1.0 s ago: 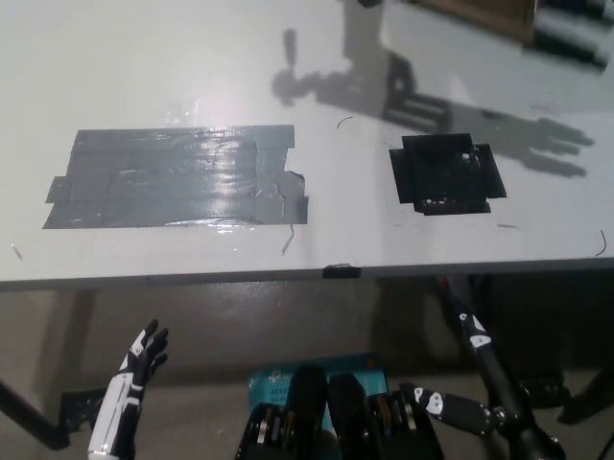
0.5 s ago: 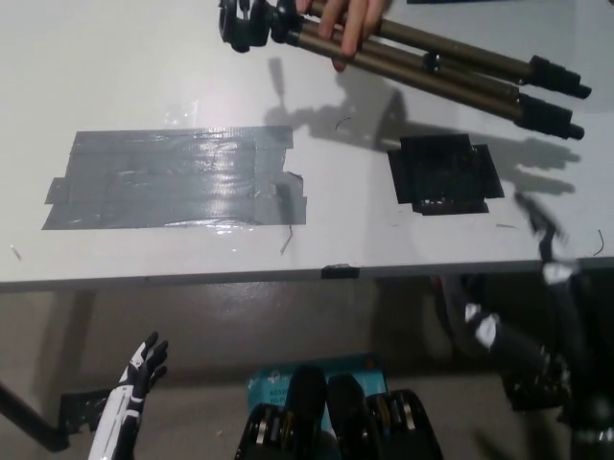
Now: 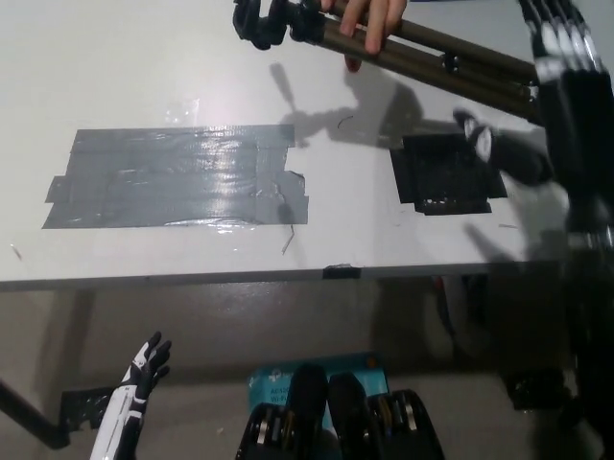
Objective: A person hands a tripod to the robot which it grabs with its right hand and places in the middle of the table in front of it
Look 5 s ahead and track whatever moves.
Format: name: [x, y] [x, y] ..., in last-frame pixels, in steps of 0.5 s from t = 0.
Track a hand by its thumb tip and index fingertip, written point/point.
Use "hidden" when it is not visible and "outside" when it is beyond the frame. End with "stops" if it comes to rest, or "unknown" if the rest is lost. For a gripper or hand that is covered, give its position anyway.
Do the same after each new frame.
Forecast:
folded bronze and black tripod: [418, 51] [428, 44] [441, 46] [447, 49] [451, 50] [455, 94] [466, 153] [469, 151] [469, 155] [470, 167] [470, 167]
left robot hand: [168, 369]/[158, 333] [172, 361]/[163, 325] [173, 354]/[165, 318] [174, 353]/[166, 318] [174, 353]/[167, 317] [175, 352]/[168, 316] [176, 355]/[168, 317] [177, 360]/[168, 321] stops
right robot hand: [456, 113]/[516, 0] [437, 98]/[462, 0] [429, 90]/[437, 5] [430, 75]/[433, 9] [430, 75]/[431, 3] [433, 117]/[424, 47] [443, 181]/[442, 99] [447, 181]/[445, 110] [447, 144]/[450, 70] [451, 77]/[486, 0] [431, 165]/[488, 47]
human hand: [352, 68]/[372, 51] [360, 59]/[378, 37] [370, 65]/[388, 39] [373, 73]/[392, 49] outside outside outside outside outside outside outside

